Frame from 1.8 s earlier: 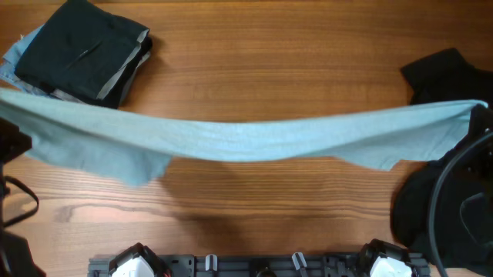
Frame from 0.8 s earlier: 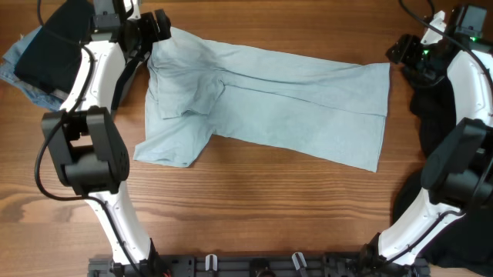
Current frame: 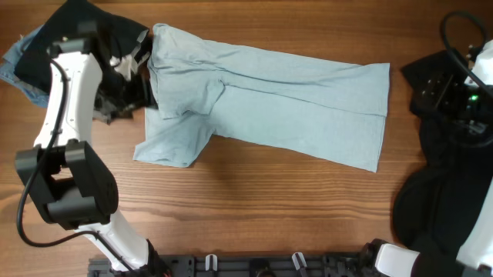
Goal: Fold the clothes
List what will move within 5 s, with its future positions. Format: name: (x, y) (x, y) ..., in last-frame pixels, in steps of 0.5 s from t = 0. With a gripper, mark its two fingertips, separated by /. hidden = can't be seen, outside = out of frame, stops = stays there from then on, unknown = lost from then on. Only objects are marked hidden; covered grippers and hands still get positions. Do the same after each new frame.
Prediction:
light blue t-shirt: (256, 100) (256, 100) (256, 100) (263, 115) (266, 123) stops
robot's left gripper: (135, 115)/(157, 107) (139, 157)/(162, 146) (146, 156)/(156, 151) (154, 180)/(154, 179) (137, 188)/(157, 177) (152, 134)/(164, 129) (166, 142)/(173, 140) (170, 118)/(170, 118) (185, 73)/(185, 73) (183, 75)/(201, 71) (184, 109)/(197, 106)
robot's right gripper: (413, 93)/(440, 107) (365, 141)/(387, 163) (365, 147)/(374, 159) (379, 176)/(380, 176) (386, 162)/(400, 179) (382, 139)/(397, 154) (382, 138)/(397, 154) (382, 137)/(397, 152) (384, 134)/(399, 149) stops

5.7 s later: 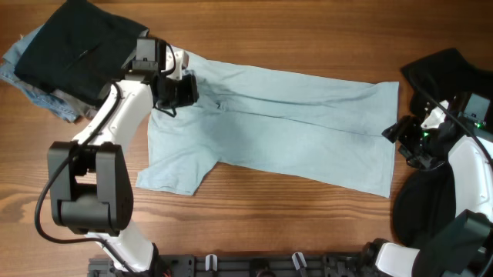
light blue t-shirt: (266, 123) (266, 123) (266, 123) (266, 123) (266, 123) (266, 123) (266, 124) (267, 122) (272, 107) stops
robot's left gripper: (198, 96)/(198, 96) (209, 87)/(227, 86) (145, 141)/(163, 133) (155, 189)/(169, 178) (162, 182)/(162, 182) (158, 175)/(158, 175) (161, 172)/(161, 172) (145, 150)/(145, 150) (171, 86)/(171, 86) (169, 63)/(178, 60) (172, 99)/(185, 94)
robot's right gripper: (384, 133)/(399, 148) (384, 133)/(399, 148) (382, 143)/(401, 160) (374, 151)/(392, 170) (370, 156)/(389, 177) (364, 174)/(380, 197) (371, 186)/(372, 187) (385, 172)/(385, 172) (396, 144)/(396, 145) (382, 113)/(394, 133) (370, 126)/(386, 145)

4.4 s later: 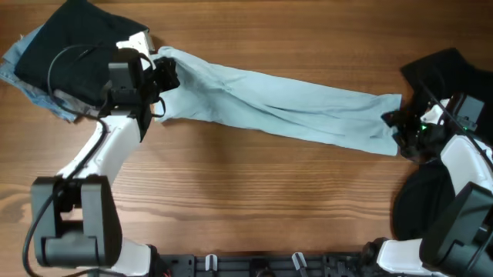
light blue t-shirt: (272, 105) (271, 105) (268, 105) (260, 106) (259, 107) (265, 125) stops
robot's left gripper: (172, 62)/(173, 62) (172, 92)/(184, 88) (150, 123)/(167, 115) (150, 119)/(150, 119) (145, 114)/(145, 114) (143, 137)/(146, 136) (156, 104)/(173, 100) (169, 106)/(183, 104) (181, 107)/(181, 107) (190, 81)/(190, 81) (192, 72)/(192, 72)
robot's right gripper: (383, 118)/(393, 135) (372, 123)/(388, 142) (365, 134)/(382, 155) (357, 141)/(374, 161) (362, 152)/(363, 153) (378, 177)/(378, 177) (374, 169)/(388, 183) stops

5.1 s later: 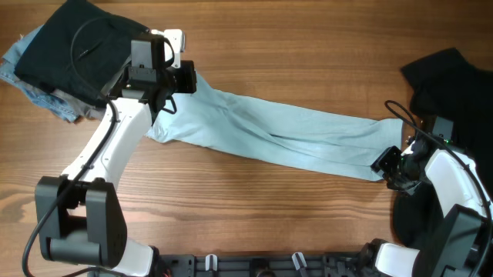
robot's left gripper: (190, 69)/(193, 69) (164, 106)/(179, 106) (157, 127)/(157, 127) (157, 114)/(159, 114) (160, 132)/(161, 132) (157, 133)/(166, 131) (159, 121)/(159, 121) (155, 111)/(160, 110) (157, 123)/(162, 122) (165, 108)/(165, 108) (157, 109)/(171, 107)

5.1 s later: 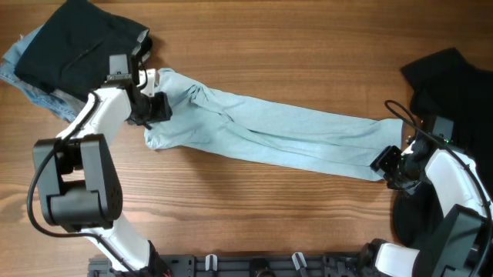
light blue t-shirt: (267, 128) (267, 128) (267, 128) (267, 128) (267, 128) (267, 128) (267, 128) (267, 128) (269, 128) (274, 131) (254, 128)
robot's left gripper: (158, 116)/(171, 114) (169, 125)/(169, 125) (165, 94)/(167, 94) (154, 104)/(164, 102) (167, 127)/(167, 127) (159, 116)/(167, 113) (157, 118)/(169, 114) (155, 120)/(172, 115) (155, 120)/(172, 116) (148, 123)/(173, 116) (138, 107)/(167, 99)
robot's right gripper: (373, 168)/(390, 184) (373, 168)/(390, 184) (373, 167)/(390, 183) (373, 167)/(390, 183) (373, 166)/(390, 182) (370, 160)/(395, 183) (381, 154)/(403, 179) (393, 138)/(413, 160) (383, 150)/(384, 152) (415, 134)/(415, 135) (305, 128)/(305, 128)

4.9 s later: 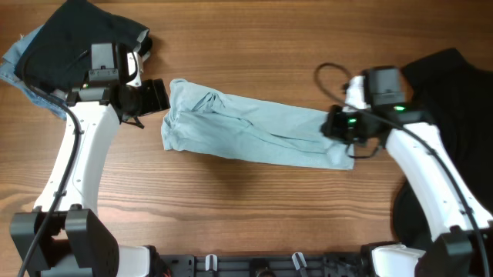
light blue t-shirt: (254, 128) (252, 128) (249, 128) (248, 128) (248, 128) (244, 128) (230, 129) (248, 135) (249, 137) (248, 135) (271, 133)
robot's left gripper: (138, 106)/(167, 98) (138, 108)/(167, 100) (179, 106)/(181, 105) (176, 112)/(191, 111) (155, 121)/(185, 118) (188, 124)/(188, 124) (192, 98)/(192, 98) (244, 126)/(266, 131) (257, 151)/(257, 151) (208, 109)/(215, 108) (193, 111)/(204, 109)
robot's right gripper: (322, 129)/(322, 129) (266, 122)/(278, 124) (294, 132)/(294, 132) (280, 118)/(291, 119) (310, 115)/(327, 116) (311, 114)/(328, 116) (311, 115)/(329, 117) (322, 121)/(343, 124) (324, 112)/(346, 117) (288, 120)/(310, 115) (302, 126)/(306, 125)

